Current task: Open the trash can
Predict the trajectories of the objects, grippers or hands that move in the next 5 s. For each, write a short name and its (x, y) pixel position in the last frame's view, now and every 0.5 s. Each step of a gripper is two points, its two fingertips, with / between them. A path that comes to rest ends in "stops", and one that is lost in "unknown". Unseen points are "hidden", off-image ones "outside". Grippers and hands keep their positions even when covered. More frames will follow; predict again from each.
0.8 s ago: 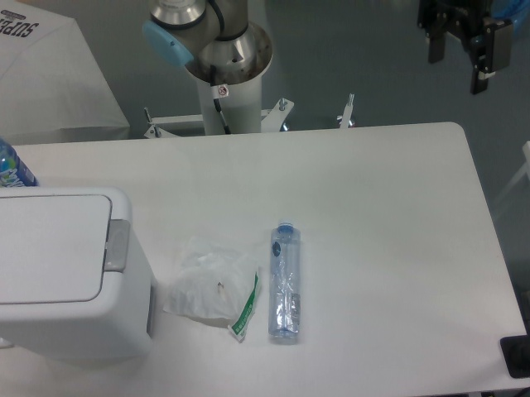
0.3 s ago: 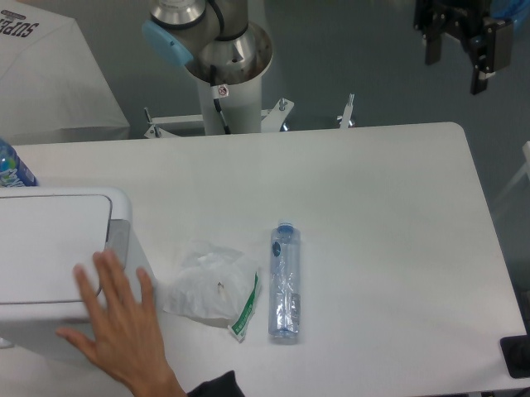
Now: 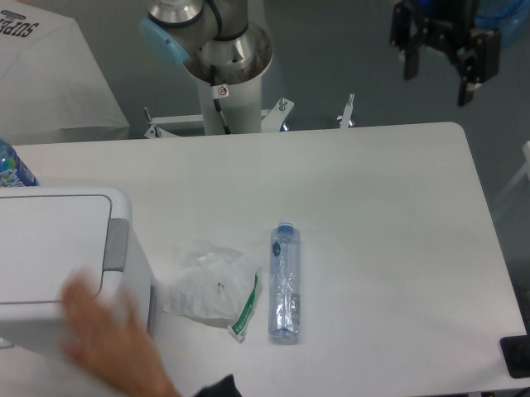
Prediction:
gripper: (464, 98)/(411, 76) (440, 113)/(385, 91) (368, 157)/(303, 143) (273, 216)/(208, 208) (208, 242)/(143, 232) (188, 256)/(123, 245) (186, 259)/(122, 248) (187, 260)/(122, 249) (187, 261)/(123, 250) (187, 261)/(123, 251) (246, 253)/(172, 245)

